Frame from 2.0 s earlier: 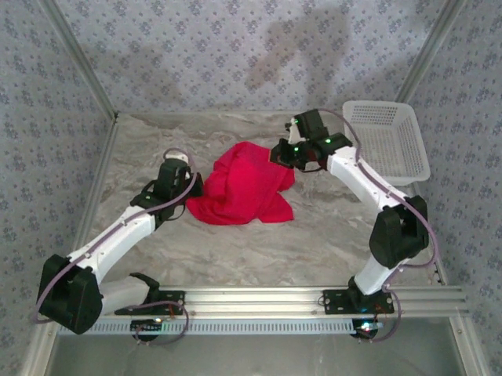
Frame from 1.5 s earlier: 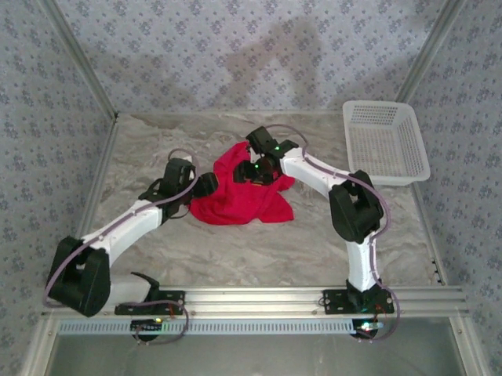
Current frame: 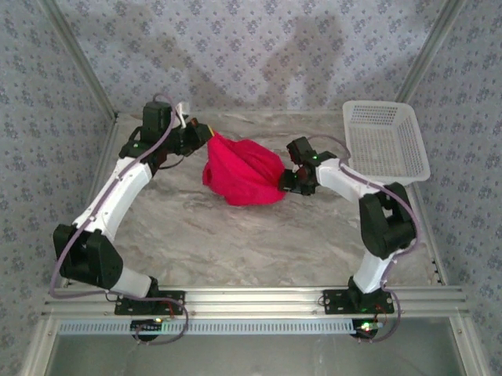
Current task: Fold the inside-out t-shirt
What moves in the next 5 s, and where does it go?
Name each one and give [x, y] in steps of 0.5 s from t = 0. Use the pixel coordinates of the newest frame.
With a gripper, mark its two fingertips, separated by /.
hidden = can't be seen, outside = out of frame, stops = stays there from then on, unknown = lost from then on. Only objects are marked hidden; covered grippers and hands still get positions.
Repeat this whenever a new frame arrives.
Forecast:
red t-shirt: [242, 172] [249, 184] [248, 182] [250, 187] [251, 193] [251, 190] [248, 175] [249, 184] [251, 189] [254, 190] [258, 192]
robot's left gripper: [213, 133]/[213, 133] [233, 189]/[233, 189] [208, 184]/[208, 184] [179, 191]/[179, 191] [222, 176]/[240, 178] [243, 183]/[244, 183] [212, 129]/[212, 129] [215, 158]/[215, 158] [227, 183]/[228, 183] [225, 197]/[225, 197] [212, 194]/[224, 193]
robot's right gripper: [283, 188]/[296, 190] [249, 168]/[267, 171] [261, 168]/[262, 169] [300, 161]/[300, 161] [289, 164]/[290, 164] [290, 164]/[290, 165] [303, 172]/[303, 172] [296, 171]/[307, 176] [243, 177]/[259, 182] [274, 163]/[275, 164] [308, 191]/[311, 193]

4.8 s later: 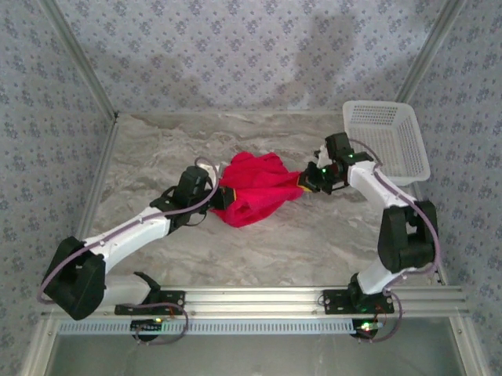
red t-shirt: [256, 190] [261, 194] [259, 194] [258, 190] [230, 190] [212, 193] [210, 195] [213, 188] [226, 173] [245, 165] [276, 198]
robot's left gripper: [231, 193]/[232, 193] [215, 198]/[230, 198] [234, 226]/[250, 230] [242, 214]/[242, 214] [214, 190]/[214, 190] [216, 159]/[216, 159] [216, 155]/[216, 155] [208, 151]/[208, 151] [192, 132]/[192, 132] [184, 116]/[184, 116] [213, 170]/[226, 169]
robot's right gripper: [299, 185]/[300, 185] [288, 185]/[303, 191] [293, 200]/[309, 203] [280, 225]/[296, 226] [285, 193]/[285, 193] [270, 179]/[280, 181] [232, 198]/[249, 199] [225, 190]/[228, 191] [265, 131]/[266, 132] [300, 129]/[301, 130] [308, 158]/[308, 159]

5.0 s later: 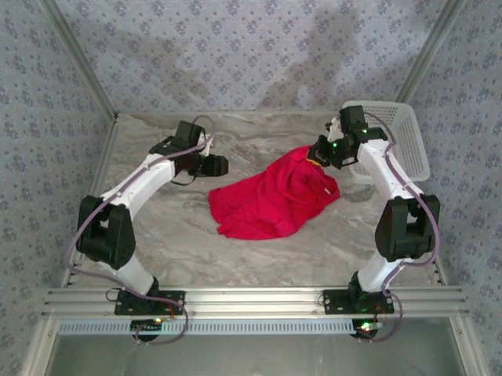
red t-shirt: [276, 198] [276, 198] [268, 193] [257, 179] [251, 186] [246, 194] stops
robot's left gripper: [213, 170]/[226, 169] [244, 185]/[259, 189] [241, 190]/[241, 190] [201, 159]/[201, 159] [185, 180]/[185, 180] [239, 170]/[254, 177] [268, 179]/[279, 188] [268, 171]/[268, 171] [266, 160]/[266, 160] stops
robot's right gripper: [308, 158]/[308, 159] [309, 159]/[310, 160] [315, 159]/[316, 160] [328, 163]/[329, 163] [310, 182]/[311, 183] [304, 178]/[305, 179] [304, 177]/[305, 178] [307, 175]/[308, 176] [306, 171]/[314, 173] [274, 173]/[279, 174] [276, 170]/[285, 171]

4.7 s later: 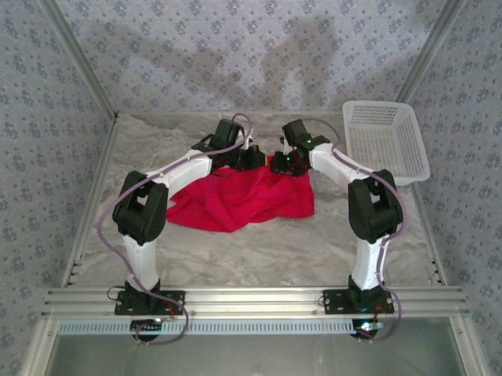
robot's left gripper: [266, 163]/[266, 163] [266, 163]/[266, 163] [265, 164]/[265, 164] [263, 159]/[263, 159] [261, 164]/[261, 164] [260, 165]/[260, 165] [268, 151]/[268, 151] [242, 168]/[252, 167] [243, 171]/[256, 170] [249, 176]/[268, 176] [259, 185]/[259, 185]
robot's right gripper: [274, 170]/[282, 171] [278, 171]/[287, 171] [283, 171]/[284, 171] [286, 149]/[286, 149] [285, 167]/[297, 172] [285, 169]/[285, 170] [290, 134]/[291, 134] [281, 147]/[281, 148] [274, 164]/[288, 175] [283, 167]/[298, 177] [278, 169]/[291, 176]

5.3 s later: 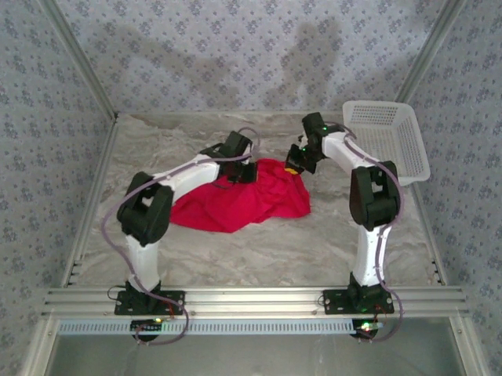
red t-shirt: [242, 195] [240, 197] [237, 200] [234, 194] [236, 192] [243, 191] [253, 190] [261, 188] [256, 173] [246, 153] [271, 183]
robot's left gripper: [253, 177]/[253, 177] [242, 181]/[242, 181] [245, 182]/[245, 182] [243, 169]/[243, 169] [252, 168]/[252, 168] [250, 168]/[258, 166] [198, 175]/[209, 171] [216, 186]/[216, 186] [172, 120]/[172, 120] [158, 114]/[158, 114] [180, 142]/[193, 138]
robot's right gripper: [288, 170]/[288, 170] [309, 182]/[313, 184] [275, 178]/[288, 183] [296, 191]/[297, 191] [275, 175]/[285, 180] [264, 173]/[265, 173] [299, 151]/[299, 152] [298, 156]/[298, 156] [334, 141]/[335, 141] [348, 108]/[348, 108] [318, 102]/[329, 112]

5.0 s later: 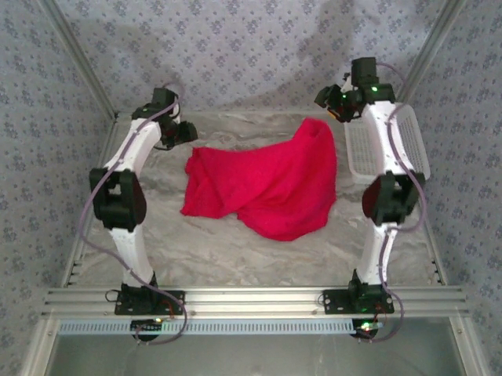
red t-shirt: [271, 183] [271, 189] [271, 189] [271, 189] [271, 189] [262, 177] [254, 165] [246, 157] [239, 162] [239, 173] [244, 185]
robot's left gripper: [180, 141]/[193, 137] [179, 193]/[188, 191] [180, 218]/[188, 216] [178, 210]/[181, 209] [178, 209]/[178, 209] [178, 185]/[178, 185] [176, 182]/[176, 182] [137, 128]/[137, 128] [130, 113]/[130, 113] [136, 128]/[136, 128] [172, 156]/[185, 153]
robot's right gripper: [318, 102]/[329, 111] [293, 158]/[307, 163] [291, 182]/[303, 186] [296, 176]/[308, 181] [296, 177]/[309, 182] [283, 229]/[302, 233] [289, 217]/[290, 217] [344, 132]/[345, 132] [344, 130]/[345, 130] [320, 149]/[320, 150] [300, 163]/[301, 164]

